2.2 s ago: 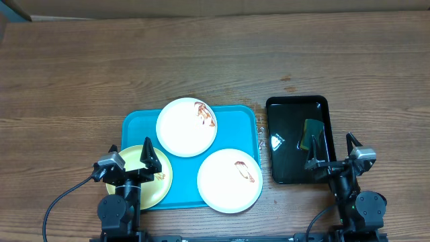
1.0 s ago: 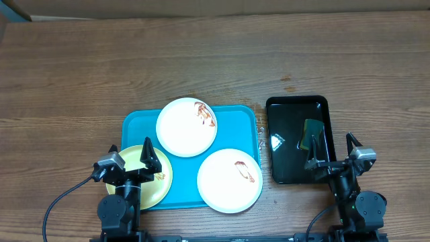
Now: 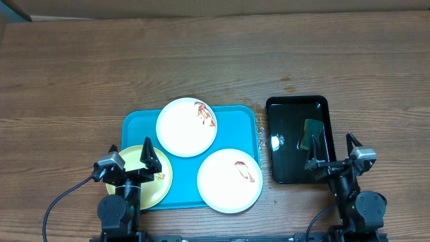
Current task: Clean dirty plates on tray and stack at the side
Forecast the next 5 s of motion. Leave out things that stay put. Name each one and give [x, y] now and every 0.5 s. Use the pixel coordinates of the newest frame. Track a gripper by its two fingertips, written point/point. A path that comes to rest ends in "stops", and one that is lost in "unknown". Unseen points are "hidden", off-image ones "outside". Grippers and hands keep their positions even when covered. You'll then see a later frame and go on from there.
robot's left gripper: [116, 146]/[146, 138] [116, 146]/[146, 138] [116, 146]/[147, 138] [116, 146]/[146, 138] [116, 146]/[146, 138] [116, 146]/[146, 138] [115, 146]/[146, 138] [115, 146]/[146, 138] [115, 146]/[146, 138] [113, 145]/[146, 138] [127, 155]/[163, 146]
robot's right gripper: [312, 138]/[347, 135] [312, 138]/[347, 135] [312, 138]/[347, 135] [312, 138]/[347, 135] [314, 136]/[344, 135] [322, 124]/[354, 123] [313, 88]/[349, 93] [315, 107]/[337, 111] [299, 125]/[320, 128] [301, 129]/[323, 132] [300, 134]/[326, 138]

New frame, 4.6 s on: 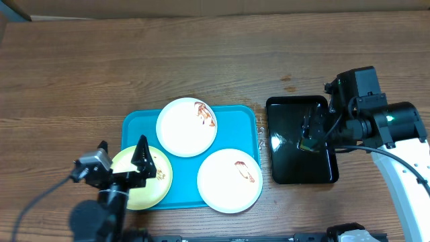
white plate with small red smear: [230, 181] [230, 181] [230, 181] [230, 180] [231, 178] [233, 177] [224, 176] [224, 171] stops
green and yellow sponge: [312, 135] [312, 135] [312, 135] [312, 135] [312, 135] [312, 135] [312, 135] [310, 138] [309, 139] [301, 147] [298, 149]
robot's left gripper: [107, 142]/[142, 136] [135, 151]/[161, 143] [167, 175]/[186, 172] [186, 187]/[204, 184] [196, 185]/[208, 183] [202, 182]/[203, 182] [191, 179]/[192, 179] [189, 177]/[191, 176] [182, 179]/[198, 177] [181, 179]/[200, 176] [181, 180]/[201, 177]
robot's right gripper: [301, 128]/[324, 132] [300, 134]/[326, 138] [299, 134]/[326, 139] [293, 125]/[319, 132] [295, 121]/[319, 128] [301, 129]/[325, 137] [300, 134]/[324, 142] [302, 147]/[315, 151] [304, 149]/[311, 151] [290, 157]/[305, 160] [287, 130]/[313, 136]

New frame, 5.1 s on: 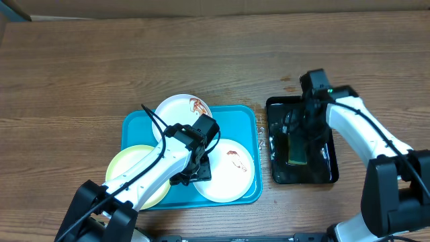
robot's left gripper: [181, 180]/[201, 177] [181, 180]/[201, 178] [185, 179]/[203, 177] [189, 177]/[200, 176] [189, 177]/[200, 176] [194, 177]/[197, 177] [190, 176]/[203, 174] [190, 176]/[203, 174] [193, 176]/[201, 175] [196, 175]/[197, 175] [199, 174]/[199, 173]
robot's right gripper: [287, 132]/[310, 137] [290, 136]/[309, 141] [289, 150]/[312, 155] [290, 150]/[311, 155] [291, 159]/[315, 163] [300, 161]/[303, 161] [287, 139]/[312, 143] [288, 143]/[311, 147] [297, 157]/[306, 158] [304, 145]/[304, 145] [298, 147]/[298, 147]

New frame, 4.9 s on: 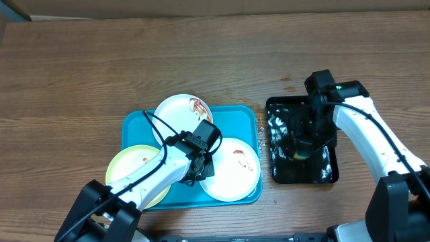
green and yellow sponge: [302, 147] [276, 145] [250, 143] [241, 145] [244, 148] [247, 152] stops
robot's right gripper: [302, 148]/[302, 148] [275, 144]/[275, 144] [243, 153]/[243, 153] [249, 147]/[249, 146] [250, 150]/[250, 150] [249, 153]/[249, 153] [249, 156]/[250, 156] [251, 151]/[252, 151] [254, 150]/[254, 150] [250, 154]/[250, 154] [249, 155]/[249, 155]

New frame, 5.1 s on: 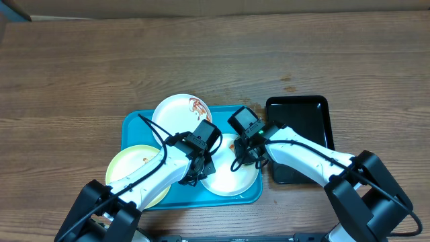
green and yellow sponge: [247, 153] [242, 158] [235, 132] [230, 140] [232, 140] [232, 141] [232, 132] [232, 136] [231, 140] [232, 142] [234, 141]
robot's right gripper: [248, 156]/[248, 156] [244, 162]/[244, 162] [239, 143]/[239, 142] [234, 145]/[234, 145] [232, 142]/[232, 142] [234, 142]/[234, 142] [233, 134]/[233, 134] [231, 140]/[231, 140] [229, 142]/[229, 142] [236, 152]/[236, 152] [239, 175]/[239, 175]

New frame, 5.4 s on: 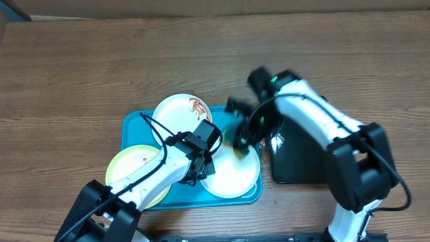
white plate with small red smear: [230, 167] [222, 157] [219, 144] [220, 129] [215, 124] [209, 118] [210, 119] [210, 120] [211, 121] [211, 122] [212, 124]
green and yellow sponge: [236, 141] [280, 129] [307, 129] [310, 141] stops
robot's left gripper: [198, 173]/[199, 173] [192, 167]/[192, 167] [186, 142]/[186, 142] [191, 126]/[192, 126] [193, 121]/[193, 121] [190, 115]/[190, 115] [191, 115]/[191, 115] [192, 117]/[192, 117] stops
robot's right gripper: [238, 147]/[238, 147] [288, 118]/[288, 118] [310, 132]/[310, 132] [296, 142]/[321, 144] [296, 130]/[322, 133] [299, 146]/[320, 149] [296, 151]/[318, 154] [307, 156]/[307, 156] [307, 159]/[308, 160] [296, 139]/[319, 142] [300, 134]/[309, 134]

